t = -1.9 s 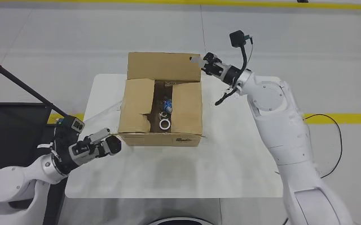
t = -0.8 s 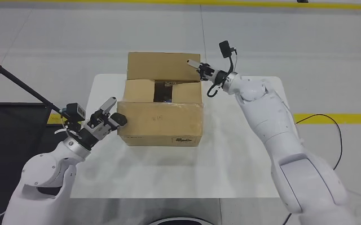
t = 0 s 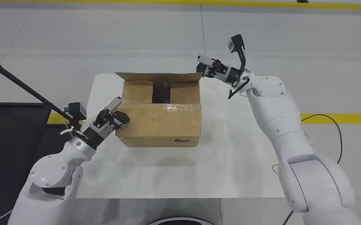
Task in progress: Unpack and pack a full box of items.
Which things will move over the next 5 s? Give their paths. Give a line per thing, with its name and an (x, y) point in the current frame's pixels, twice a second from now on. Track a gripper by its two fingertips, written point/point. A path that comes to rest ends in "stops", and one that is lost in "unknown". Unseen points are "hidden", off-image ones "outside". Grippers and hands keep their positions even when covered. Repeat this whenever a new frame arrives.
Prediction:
clear packing tape strip: (102, 114) (102, 114) (102, 114) (102, 114) (102, 114) (102, 114) (102, 112) (101, 110) (99, 106) (95, 97) (93, 89)
robot's left gripper: (124, 116)/(118, 98) (129, 114)/(127, 96) (132, 110)/(134, 91) (130, 106)/(129, 87) (97, 100)/(77, 78) (91, 104)/(70, 81) (107, 128)/(90, 107) (109, 121)/(91, 99) (86, 103)/(57, 85) (79, 88)/(45, 70) (90, 85)/(57, 66)
robot's right gripper: (200, 57)/(198, 67) (198, 66)/(193, 80) (195, 77)/(190, 93) (193, 85)/(190, 101) (192, 87)/(191, 104) stops

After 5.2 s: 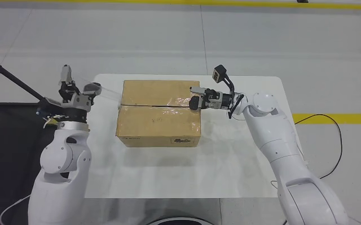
clear packing tape strip: (95, 89) (99, 90) (105, 93) (118, 89) (131, 90) (141, 94) (149, 102) (154, 104) (156, 105) (158, 105) (159, 106)
robot's left gripper: (96, 86)/(64, 66) (106, 90)/(71, 68) (114, 92)/(79, 70) (128, 92)/(97, 69) (140, 91)/(113, 66) (151, 92)/(130, 66) (162, 98)/(149, 72) (168, 102)/(159, 76) (179, 102)/(173, 78) (187, 100)/(183, 76) (134, 89)/(112, 69)
robot's right gripper: (191, 87)/(190, 103) (191, 87)/(190, 103) (191, 87)/(190, 103) (193, 85)/(191, 101) (207, 82)/(198, 97) (213, 83)/(203, 98) (218, 84)/(206, 99) (219, 84)/(206, 99) (222, 86)/(209, 100) (229, 89)/(214, 102) (211, 84)/(198, 98)

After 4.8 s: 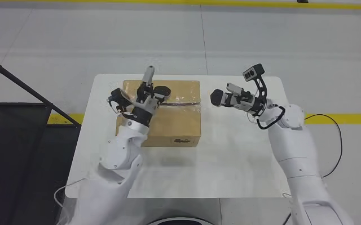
brown cardboard box: (159, 113) (159, 113) (159, 113) (159, 113) (159, 113) (159, 113) (159, 113) (159, 113) (165, 114) (171, 114) (171, 114)
clear packing tape strip: (159, 106) (159, 106) (159, 107) (159, 109) (159, 109) (159, 109) (159, 109) (159, 109) (164, 109) (170, 110) (170, 111)
robot's left gripper: (165, 90)/(150, 67) (109, 103)/(85, 86) (112, 108)/(90, 91) (116, 102)/(93, 83) (146, 102)/(139, 80) (151, 101)/(146, 79) (147, 101)/(140, 79) (110, 98)/(89, 76) (118, 111)/(104, 91) (128, 114)/(116, 94) (130, 116)/(117, 96)
robot's right gripper: (229, 85)/(211, 96) (188, 84)/(183, 101) (164, 84)/(169, 103) (174, 87)/(179, 104) (189, 89)/(189, 105) (205, 95)/(201, 111) (207, 97)/(202, 113) (198, 88)/(196, 102) (181, 89)/(184, 105) (163, 91)/(172, 107) (142, 94)/(155, 109)

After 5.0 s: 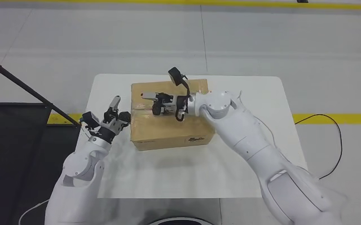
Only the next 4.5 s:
robot's left gripper: (130, 116)/(117, 96) (129, 116)/(115, 97) (129, 115)/(114, 95) (128, 116)/(114, 96) (121, 111)/(102, 91) (118, 109)/(97, 89) (118, 108)/(98, 89) (118, 109)/(98, 89) (118, 109)/(97, 90) (111, 107)/(86, 89)
robot's right gripper: (142, 94)/(155, 109) (127, 93)/(142, 109) (128, 96)/(142, 111) (132, 90)/(145, 106) (152, 93)/(161, 108) (164, 95)/(171, 108) (195, 90)/(195, 105) (214, 86)/(209, 102) (216, 91)/(211, 106) (226, 89)/(218, 103)

